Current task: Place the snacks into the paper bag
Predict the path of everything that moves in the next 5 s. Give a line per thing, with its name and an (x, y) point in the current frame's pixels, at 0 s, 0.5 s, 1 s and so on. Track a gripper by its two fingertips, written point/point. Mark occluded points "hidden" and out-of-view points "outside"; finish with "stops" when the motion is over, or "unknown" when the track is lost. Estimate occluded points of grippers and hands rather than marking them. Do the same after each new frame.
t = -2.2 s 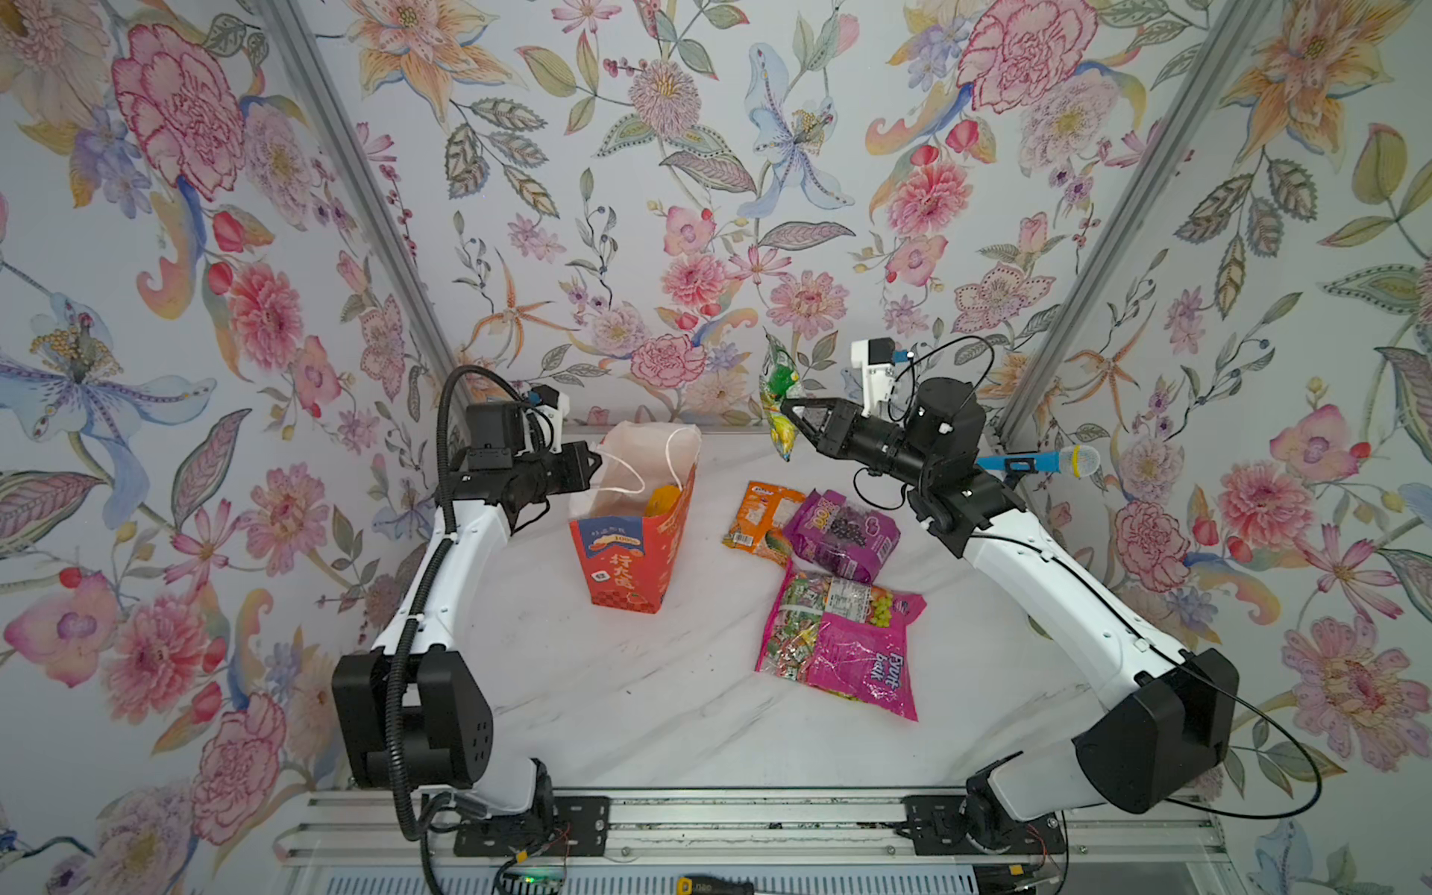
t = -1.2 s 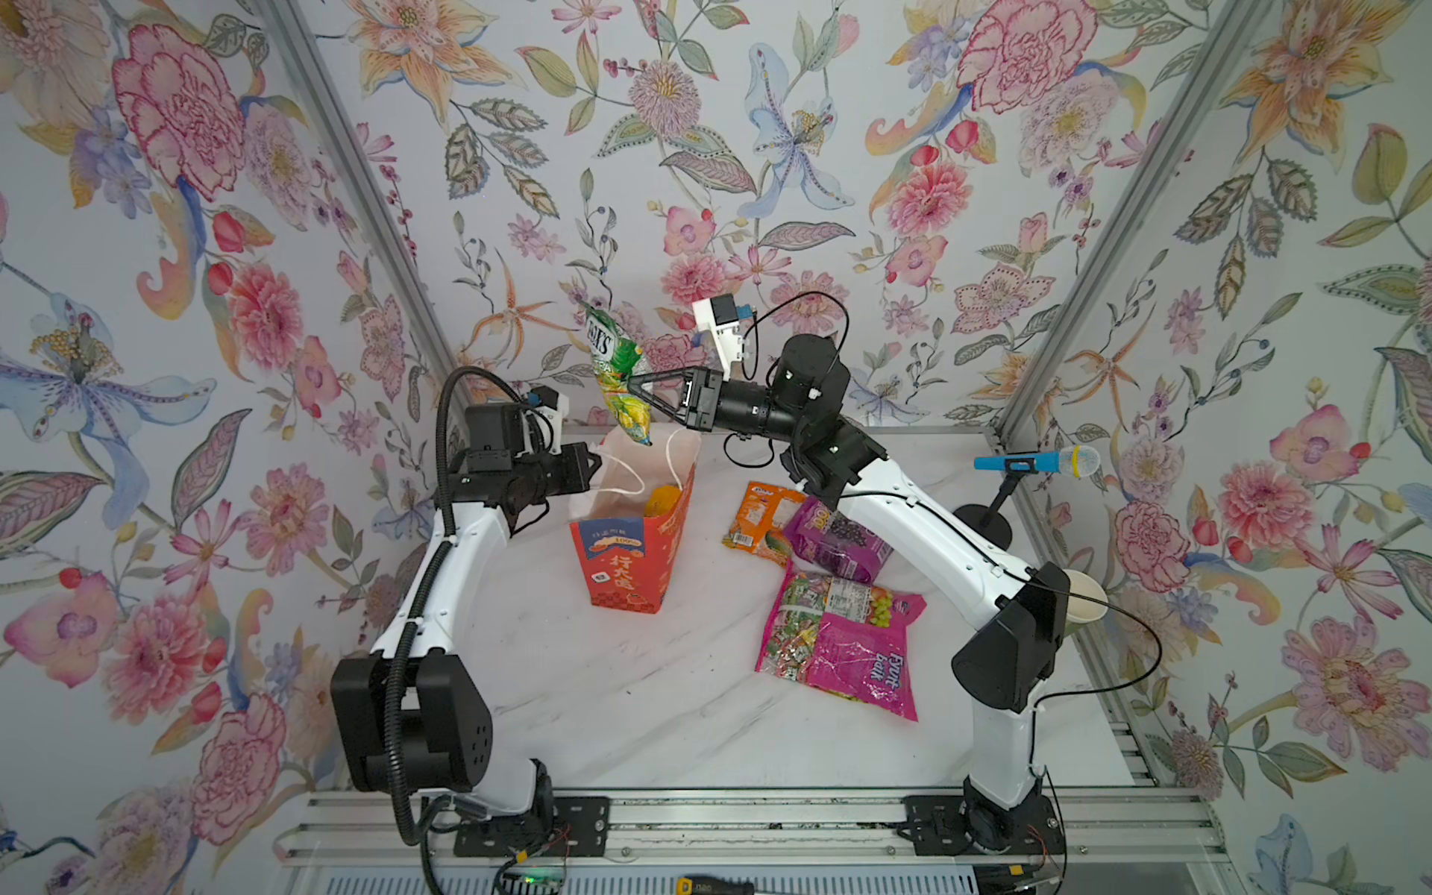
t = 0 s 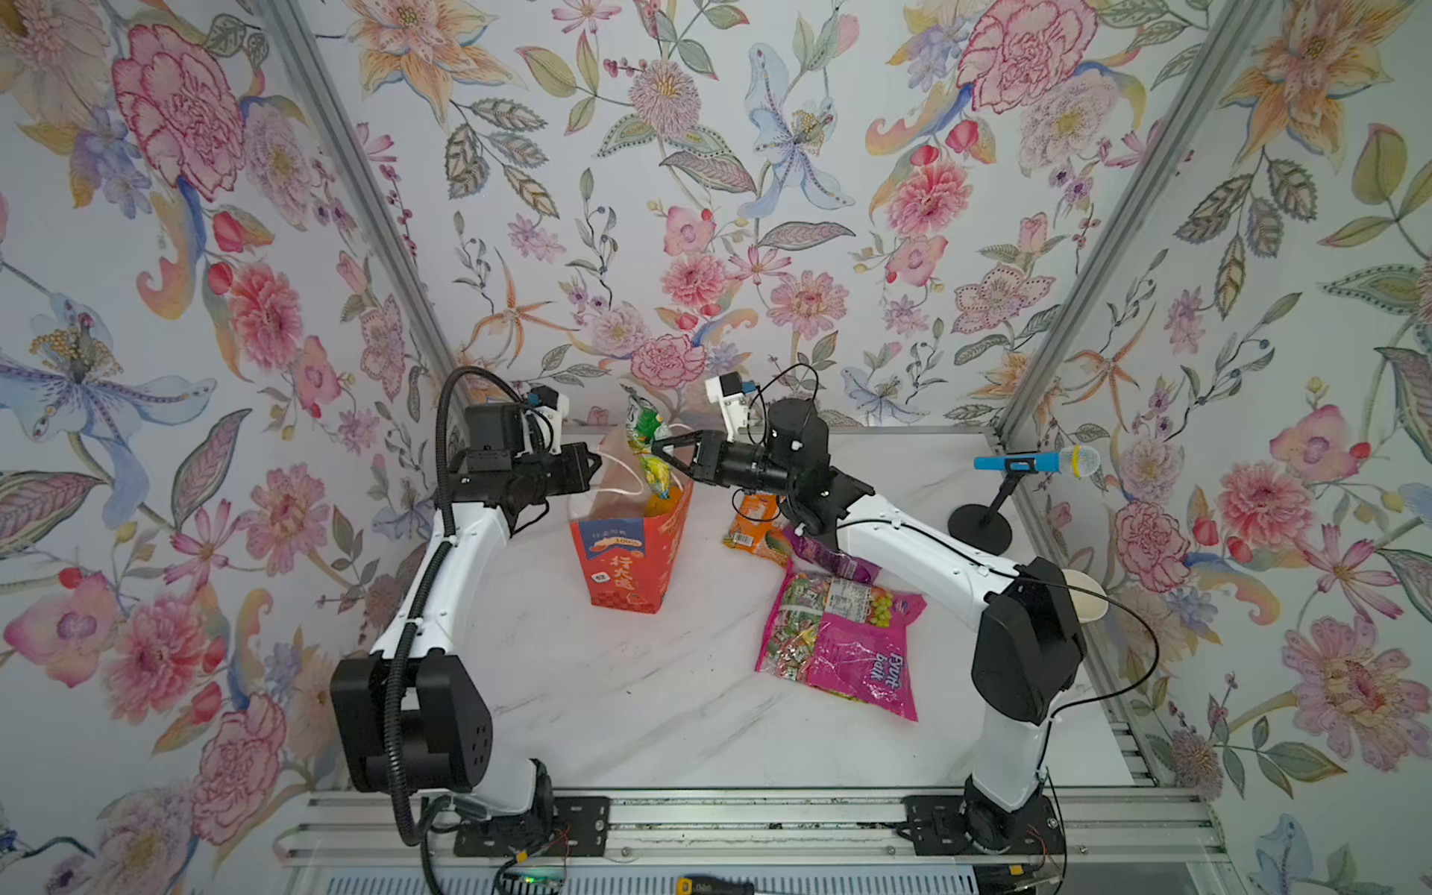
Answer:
green and yellow snack packet: (651, 452) (636, 474) (624, 491) (632, 498) stops
large pink candy bag: (841, 638) (841, 638) (841, 638) (841, 638) (841, 638) (841, 638) (841, 638) (841, 638) (846, 635) (811, 595) (798, 505)
right gripper: (653, 441)/(651, 447) (654, 433)/(652, 442) (656, 428)/(654, 437) (684, 438)/(682, 447) (748, 459)/(748, 470) (785, 556)/(796, 576) (763, 660)/(788, 692) (729, 694)/(754, 720) (752, 658)/(767, 677) (775, 595)/(782, 605) (804, 503)/(808, 511)

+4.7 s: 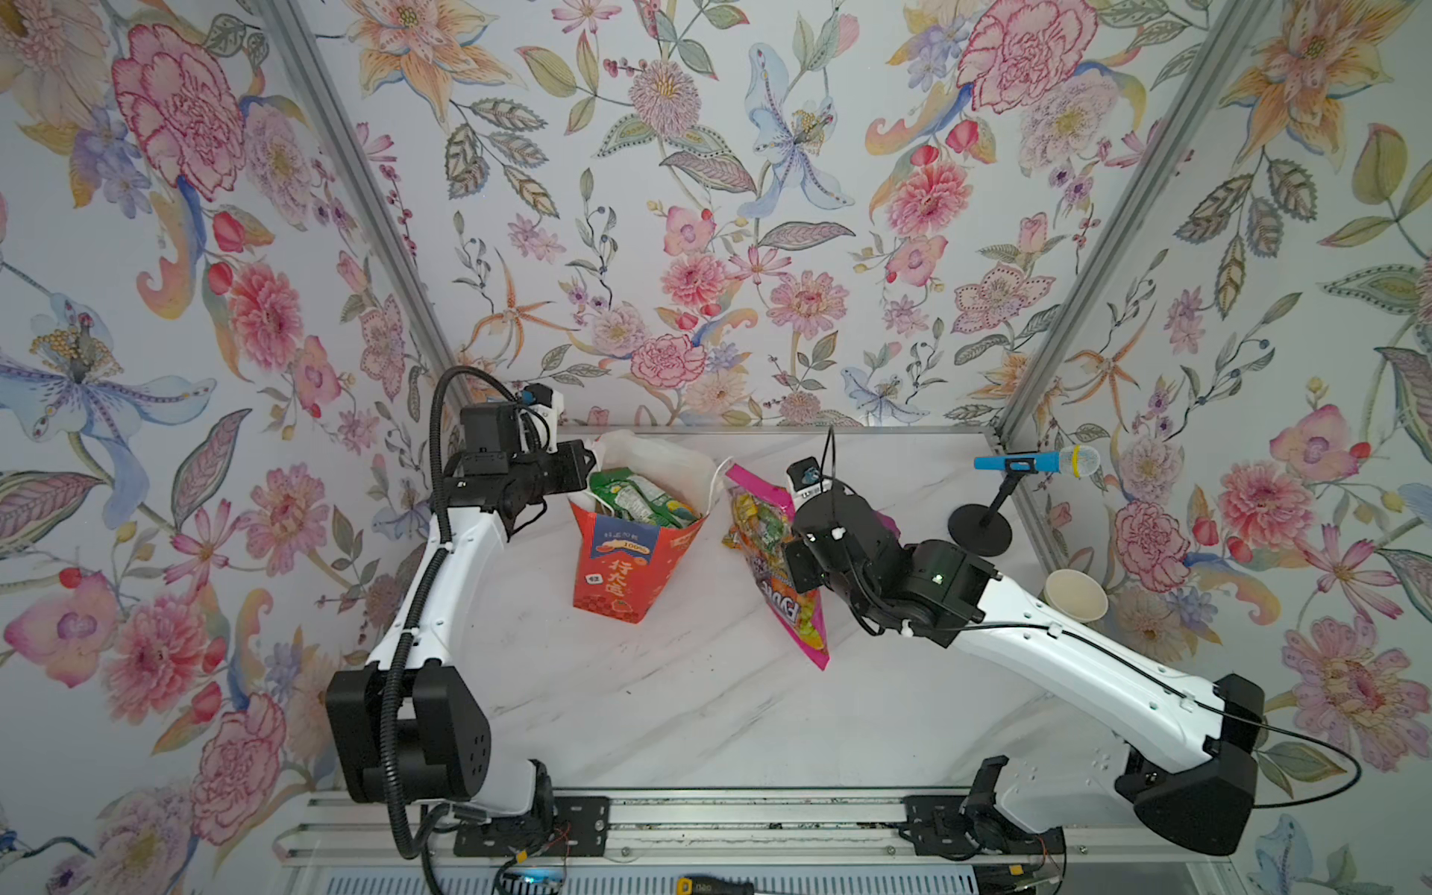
large pink candy bag: (779, 562) (814, 456) (752, 369) (691, 365) (631, 360) (638, 376) (633, 401) (627, 412) (620, 424) (614, 435) (609, 440)
right gripper: (788, 550)/(792, 557) (819, 461)/(821, 470) (774, 333)/(774, 342) (707, 322)/(705, 331) (649, 309)/(647, 318) (640, 320)/(638, 329) (633, 340)/(631, 349) (623, 352)/(621, 361) (612, 364)/(610, 373) (601, 375)/(599, 384) (588, 383)/(586, 390)

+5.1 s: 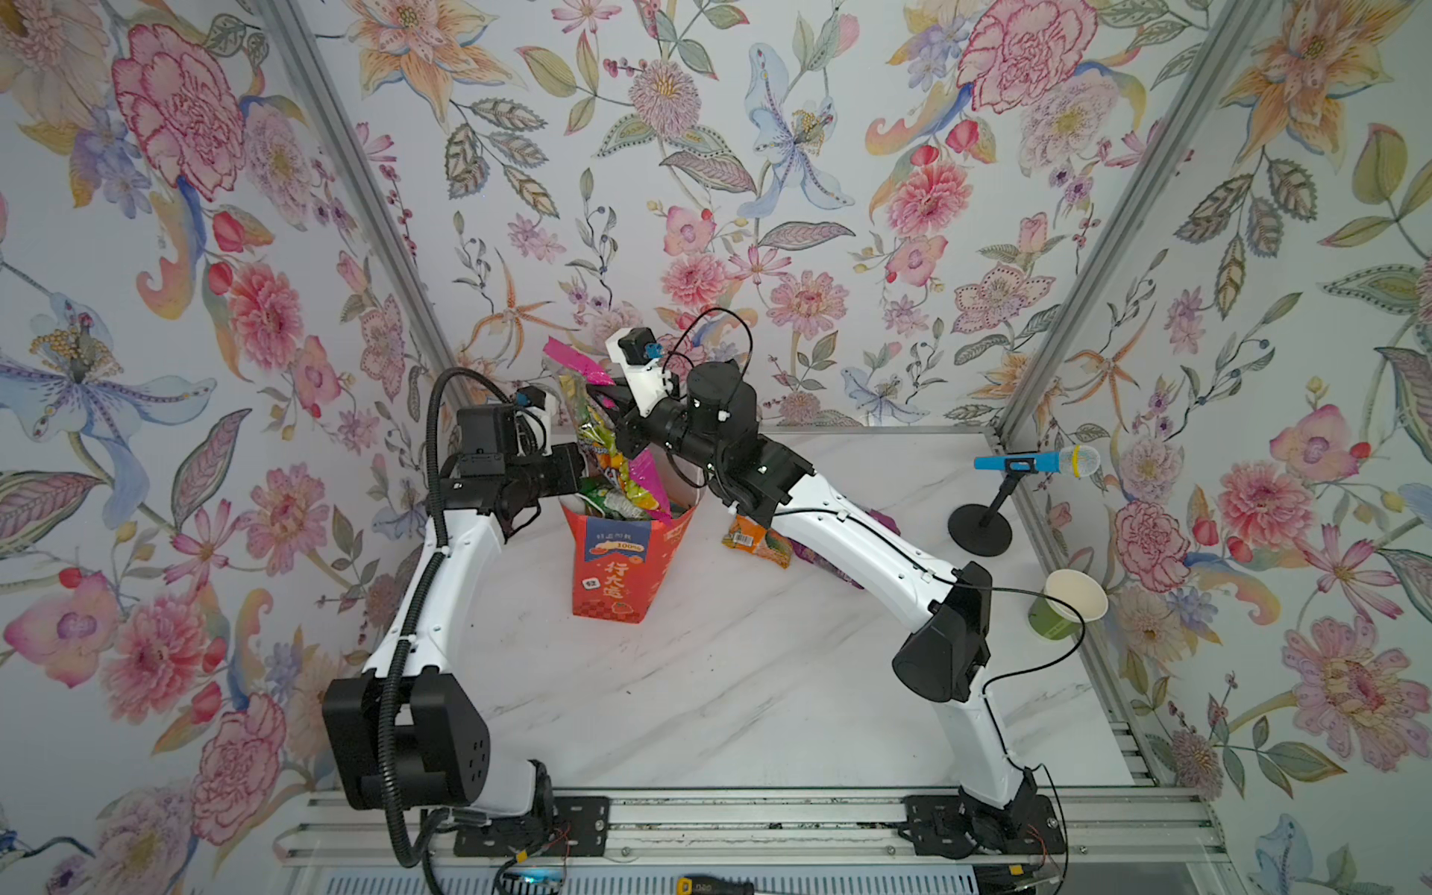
large pink candy bag: (609, 441) (606, 443) (607, 450) (619, 464) (624, 470) (624, 470) (624, 470) (629, 465) (630, 455) (623, 470) (621, 477)
right gripper: (586, 385)/(584, 392) (586, 387)/(584, 394) (584, 396)/(581, 403) (586, 394)/(580, 403) (613, 371)/(606, 383) (610, 407)/(603, 418) (614, 423)/(607, 434) (618, 423)/(613, 430) (623, 416)/(618, 423) (621, 442)/(617, 449) (612, 440)/(604, 450)

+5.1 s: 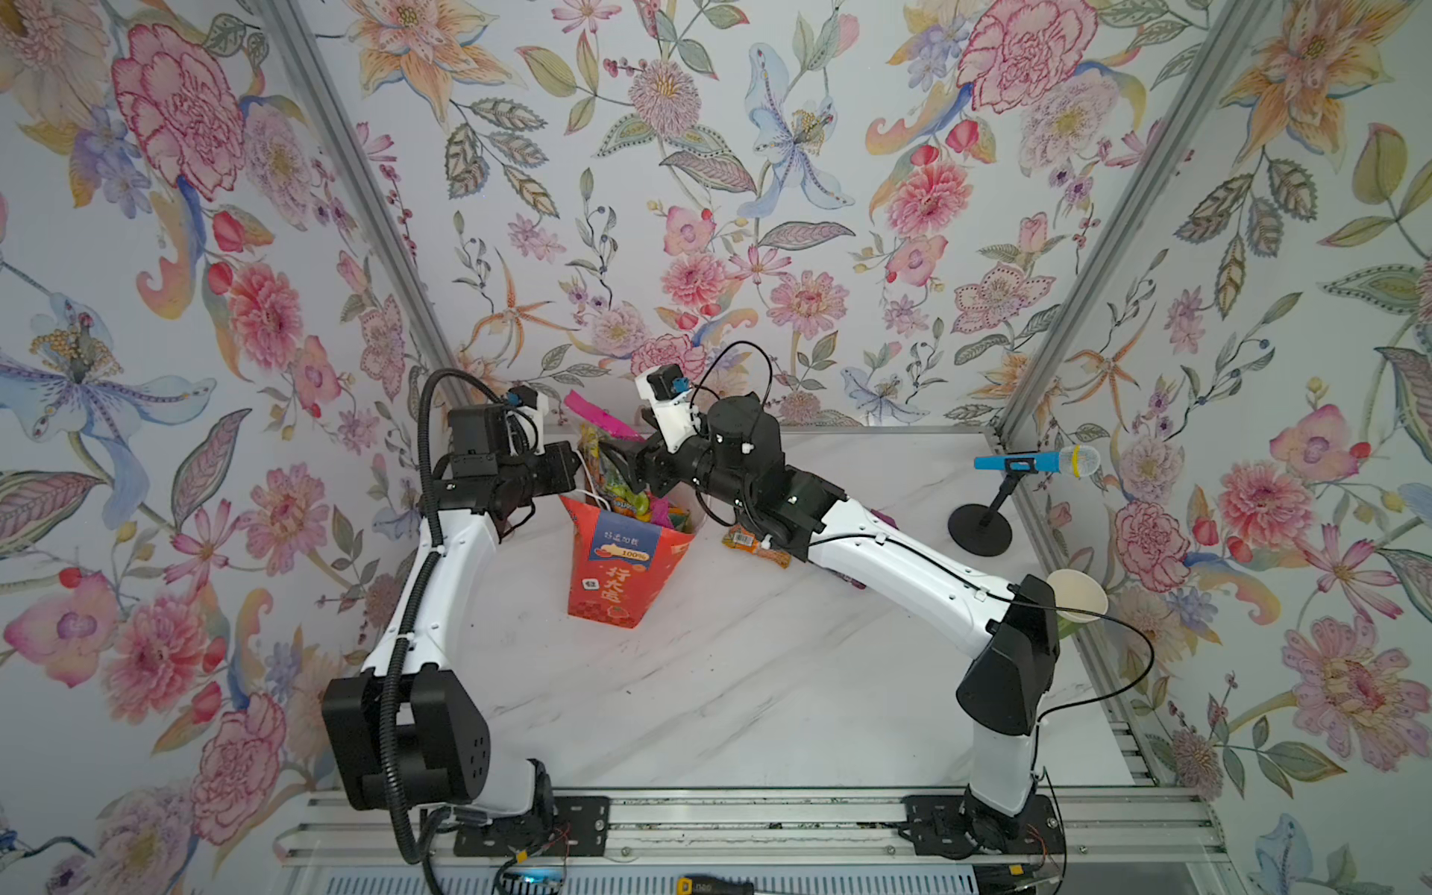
purple snack pouch: (841, 537) (841, 537) (841, 537) (841, 537) (841, 537) (841, 537) (841, 537) (841, 538) (830, 523) (786, 456) (701, 368)
right gripper: (609, 436)/(600, 447) (612, 430)/(605, 441) (612, 447)/(605, 459) (617, 459)/(610, 470) (627, 460)/(621, 471) (695, 440)/(690, 452) (779, 460)/(785, 480) (785, 526)/(801, 547) (785, 513)/(794, 521) (770, 430)/(774, 436) (706, 335)/(704, 341)

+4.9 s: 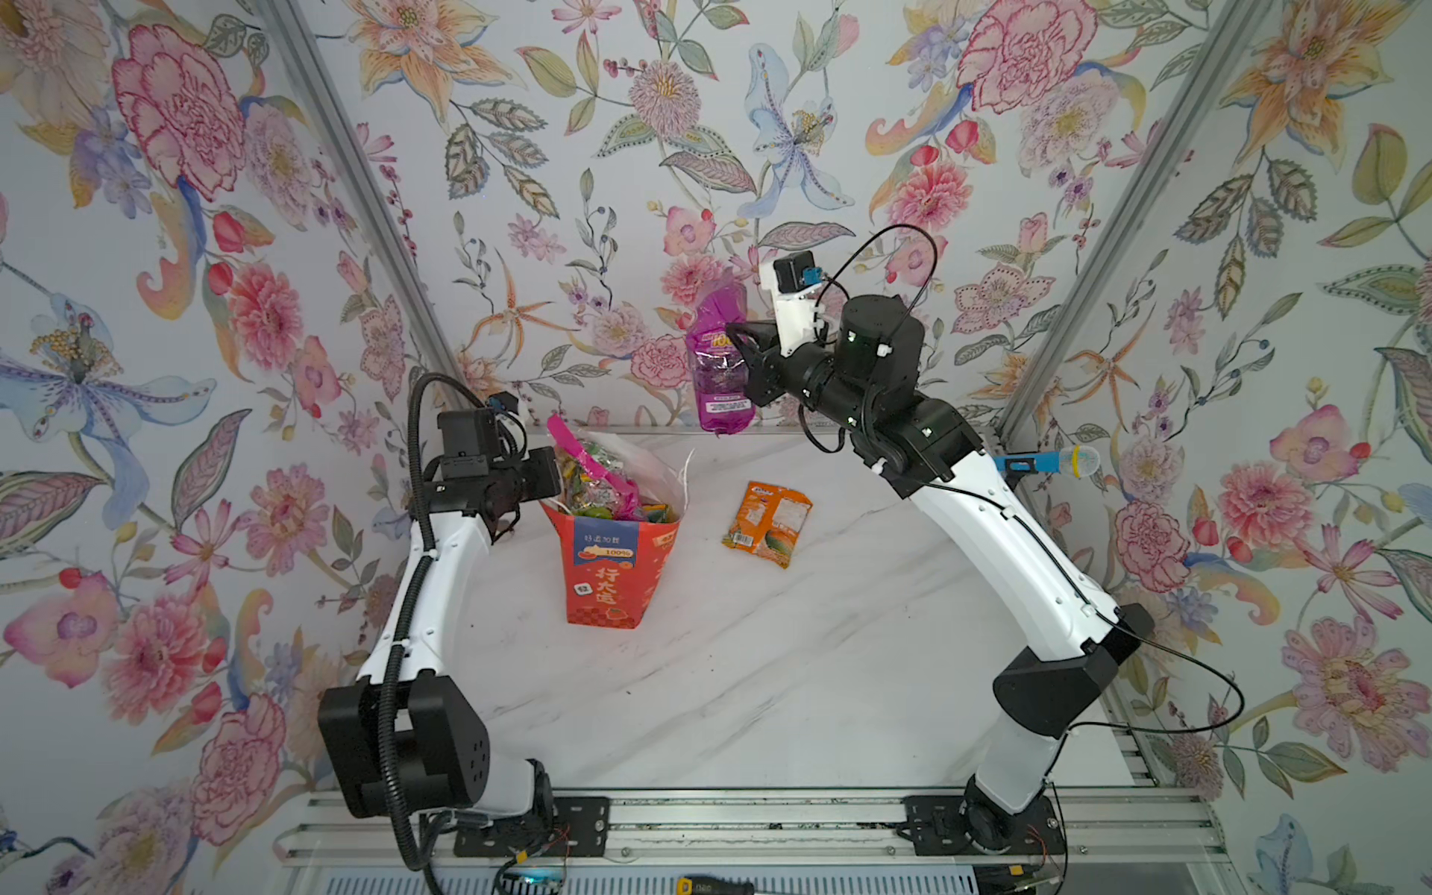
purple snack pouch: (720, 356) (646, 400) (630, 422) (632, 445) (635, 470) (629, 474) (629, 473) (634, 479) (631, 476) stops
right gripper: (727, 324)/(725, 331) (648, 363)/(645, 370) (626, 382)/(624, 389) (626, 406)/(624, 412) (624, 432)/(622, 439) (618, 438)/(616, 446) (613, 437)/(609, 446) (614, 431)/(607, 442) (618, 433)/(611, 443) (616, 457)/(609, 466) (643, 452)/(637, 462)

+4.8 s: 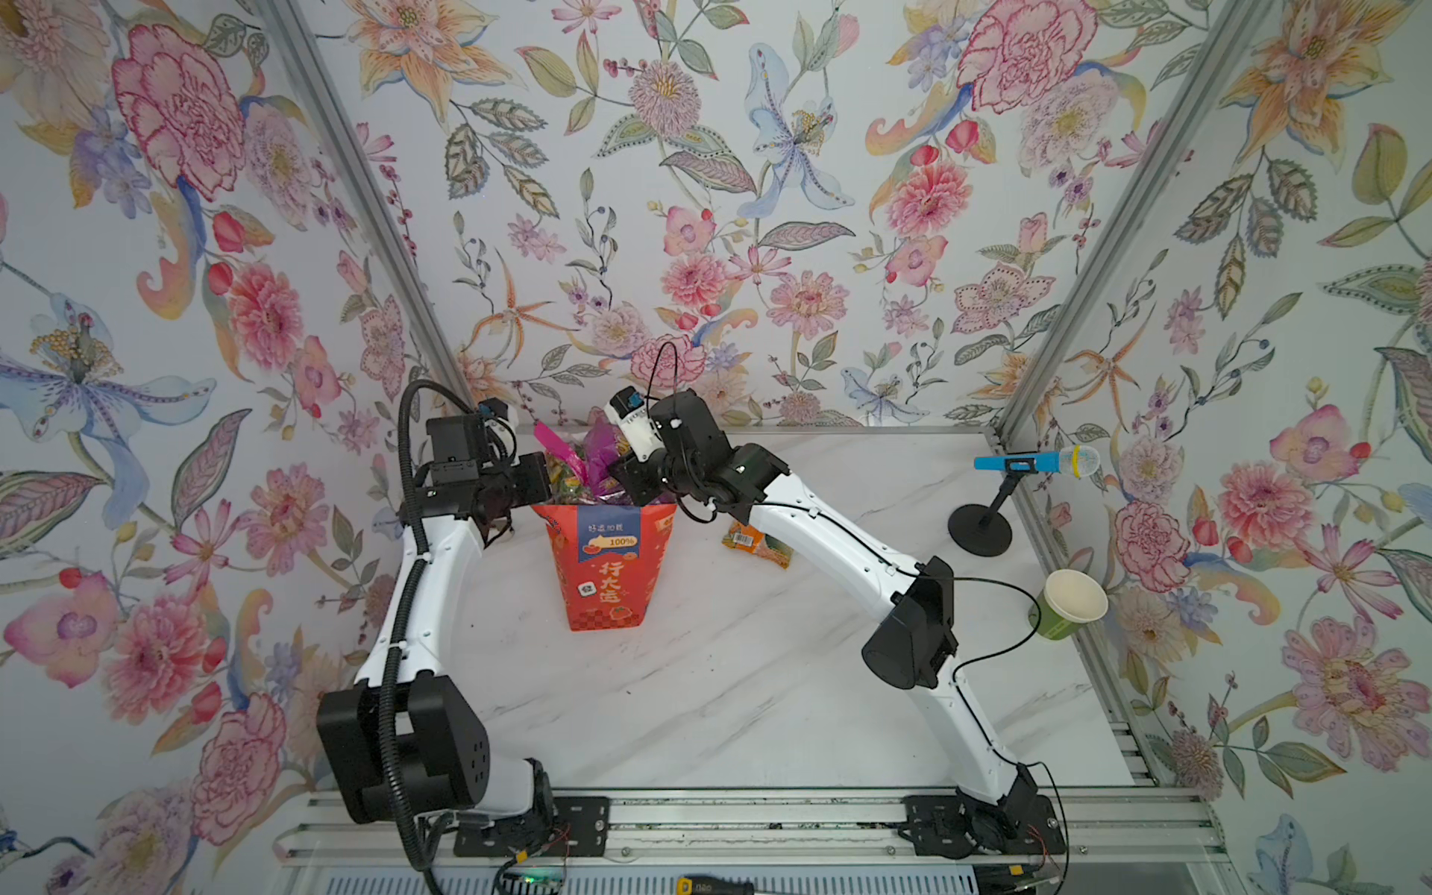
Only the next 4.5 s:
orange snack packet: (765, 521) (765, 521) (765, 521) (765, 521) (765, 521) (765, 521) (787, 476) (731, 415) (650, 351) (585, 392)
right gripper: (613, 459)/(606, 468) (689, 442)/(683, 454) (765, 426)/(760, 439) (814, 471)/(811, 491) (798, 490)/(793, 509) (794, 505)/(788, 517) (793, 474)/(791, 483) (745, 404)/(743, 413) (686, 325)/(682, 334) (611, 366)/(607, 375)

